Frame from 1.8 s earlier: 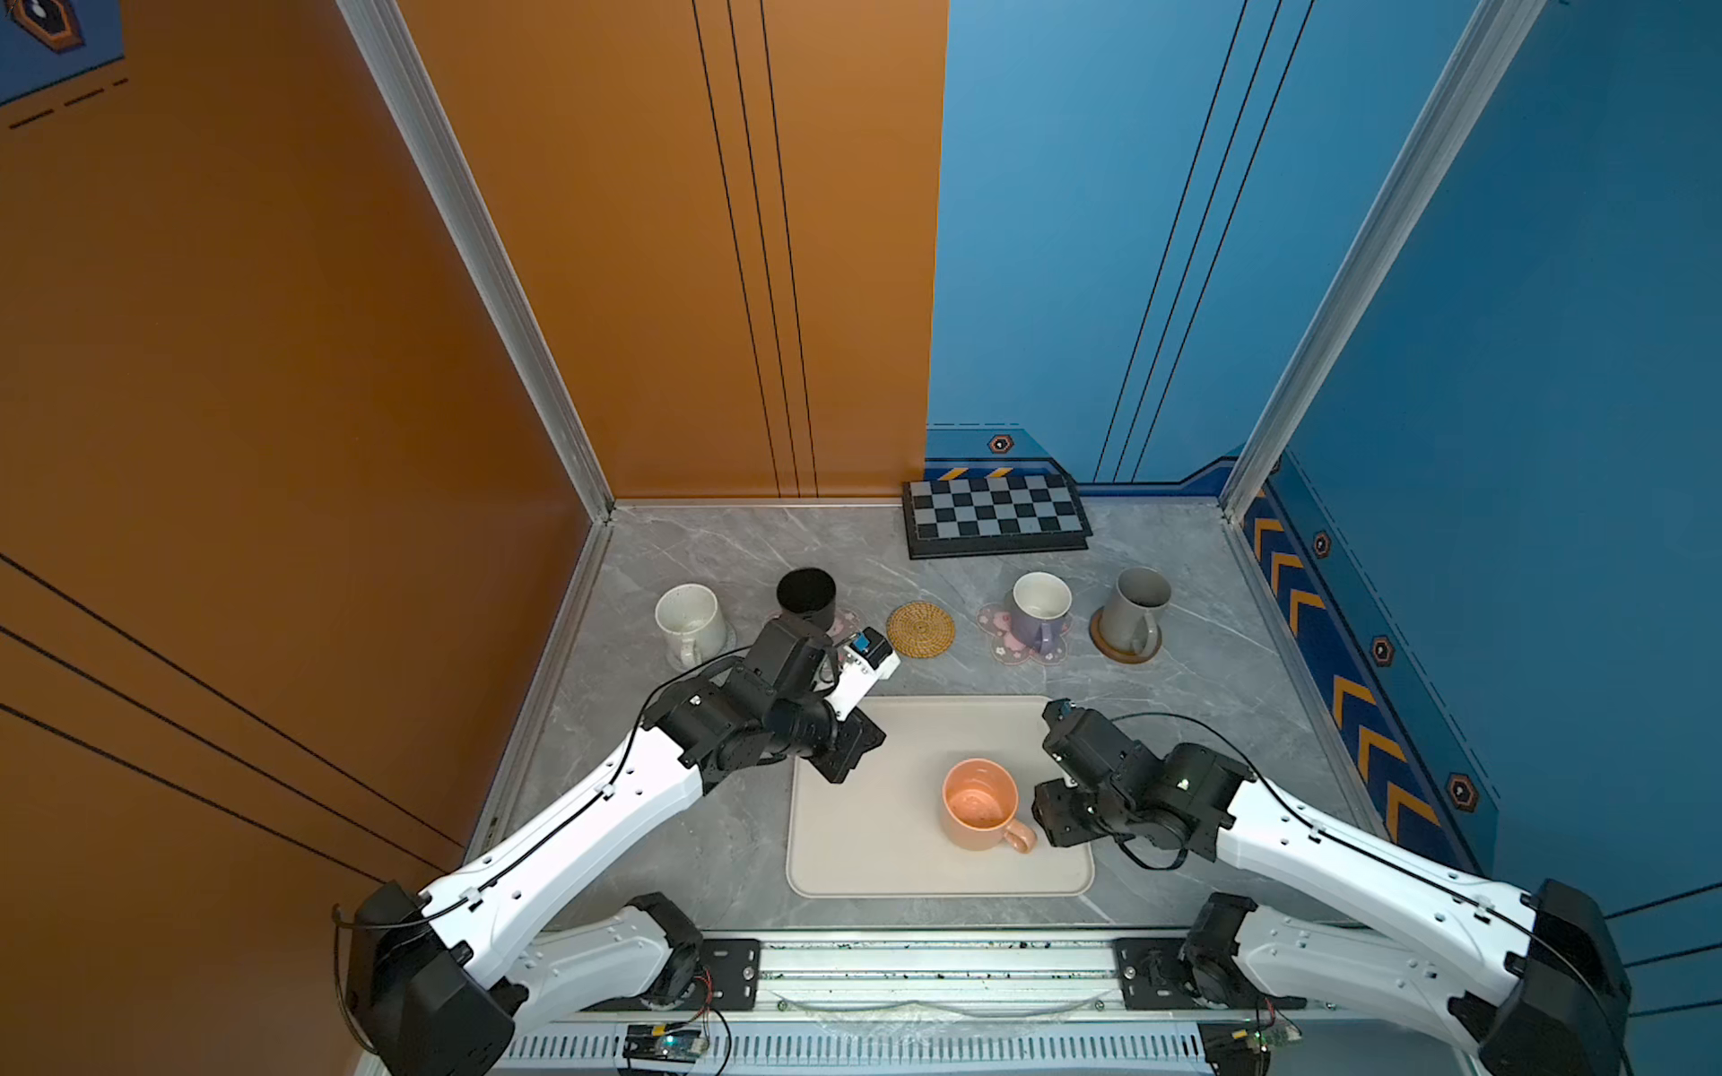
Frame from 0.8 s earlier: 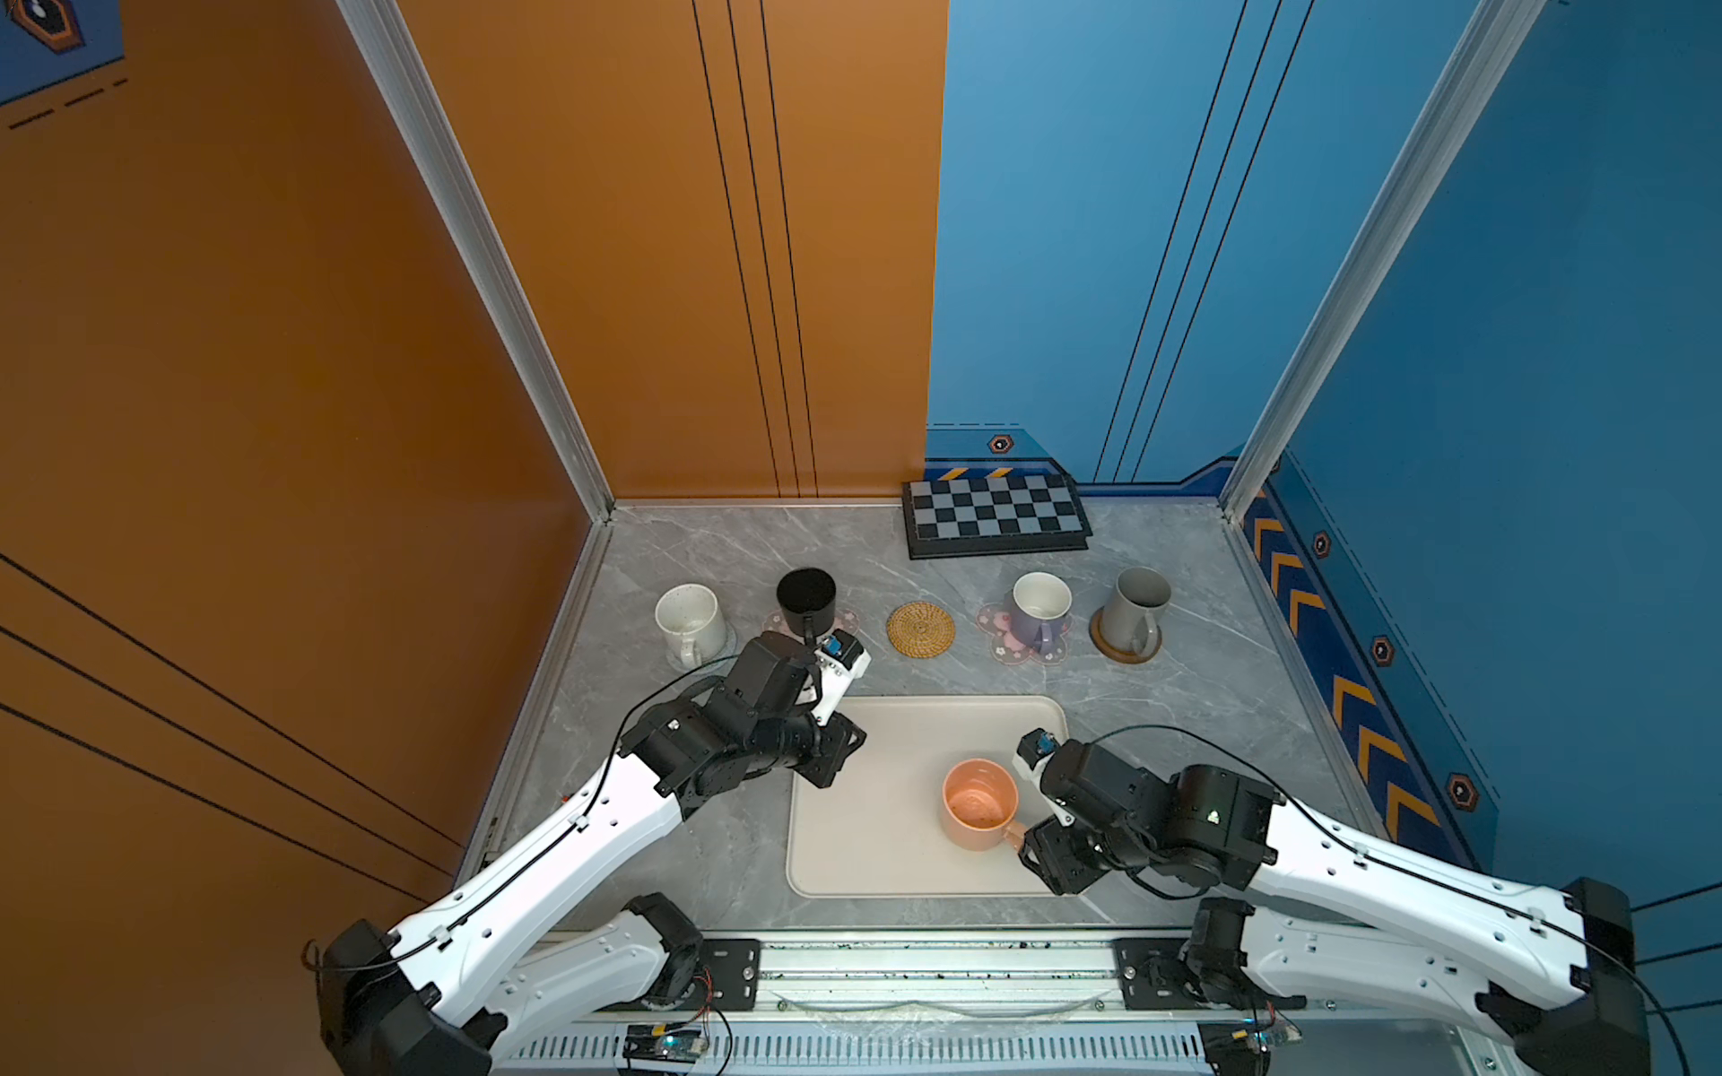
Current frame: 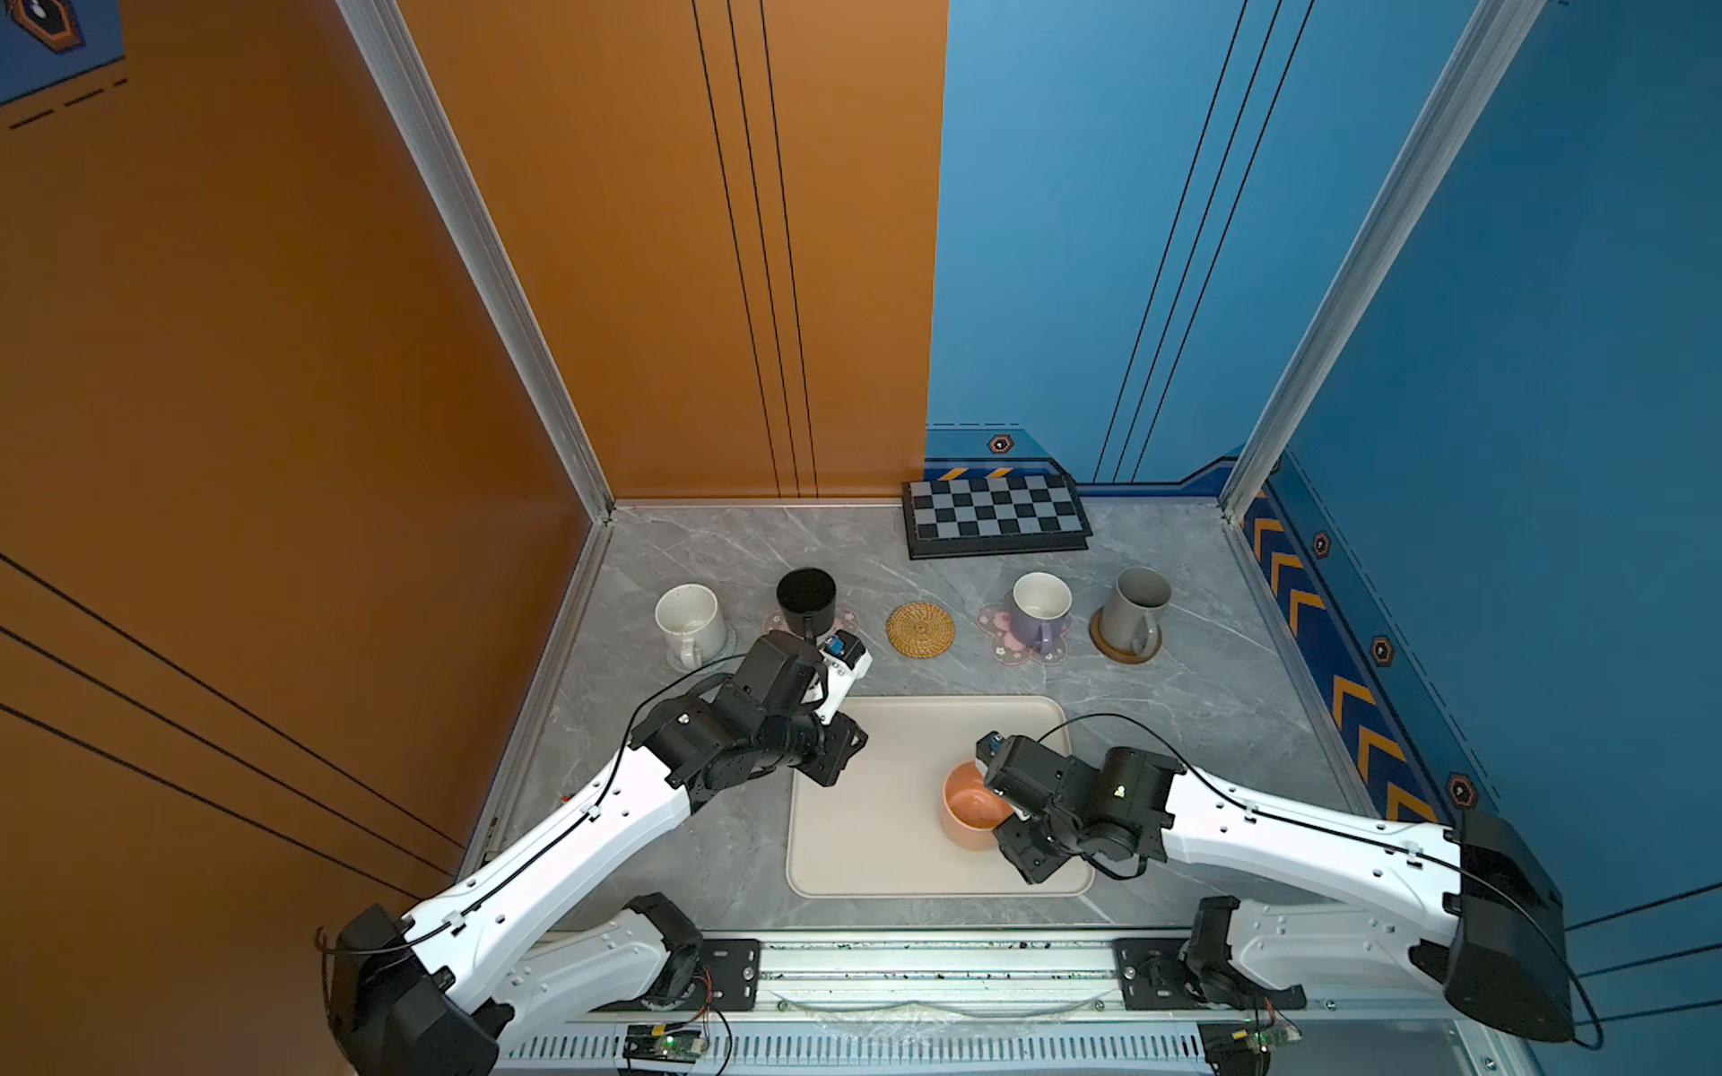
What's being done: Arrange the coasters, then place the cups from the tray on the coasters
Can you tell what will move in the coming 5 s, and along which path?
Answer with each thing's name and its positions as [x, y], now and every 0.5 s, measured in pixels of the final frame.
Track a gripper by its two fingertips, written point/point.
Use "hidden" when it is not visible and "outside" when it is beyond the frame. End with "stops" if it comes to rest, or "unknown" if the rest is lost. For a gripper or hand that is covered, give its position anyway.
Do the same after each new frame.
orange mug: [985, 804] [985, 804] [985, 804] [982, 796] [955, 751] [936, 675] [930, 637] [930, 616] stops
robot's left gripper: [851, 734]/[865, 742] [855, 733]/[868, 741] [856, 737]/[870, 745] [839, 732]/[853, 738] [817, 732]/[833, 736] stops
robot's right gripper: [1005, 853]/[1036, 828] [999, 850]/[1020, 833] [1004, 847]/[1014, 839] [1002, 835]/[1012, 828] [972, 785]/[983, 779] [951, 705]/[962, 701] [941, 660]/[952, 657] [935, 641]/[946, 638] [943, 632]/[953, 630] [930, 626]/[940, 624] [927, 629]/[937, 627]

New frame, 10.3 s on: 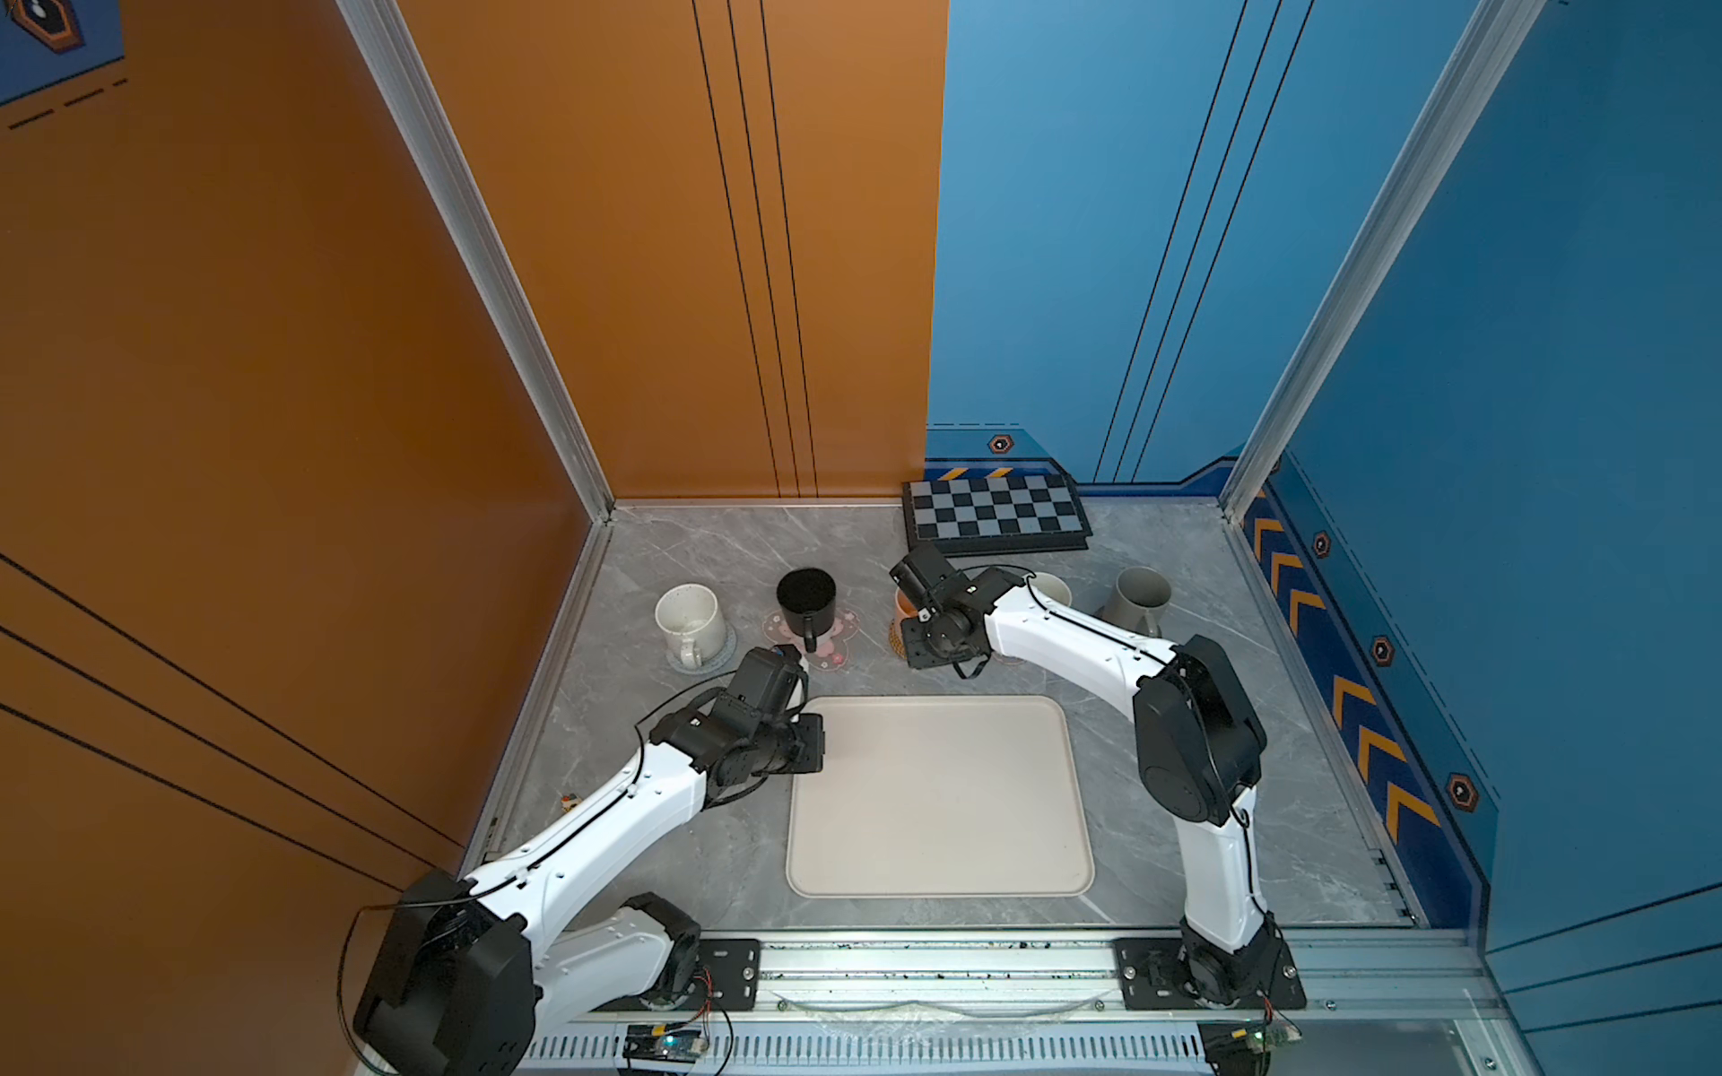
robot's left gripper: [811, 744]/[822, 743] [811, 744]/[823, 744] [784, 686]/[805, 686] [725, 655]/[750, 652] [699, 664]/[732, 659] [681, 640]/[730, 634] [674, 652]/[726, 648] [663, 660]/[728, 653] stops
robot's right gripper: [919, 651]/[939, 647] [922, 649]/[949, 644] [1008, 617]/[1041, 614] [1136, 623]/[1181, 630] [1155, 650]/[1199, 663] [1147, 647]/[1192, 660] [1144, 644]/[1197, 656] [1131, 644]/[1192, 655] stops

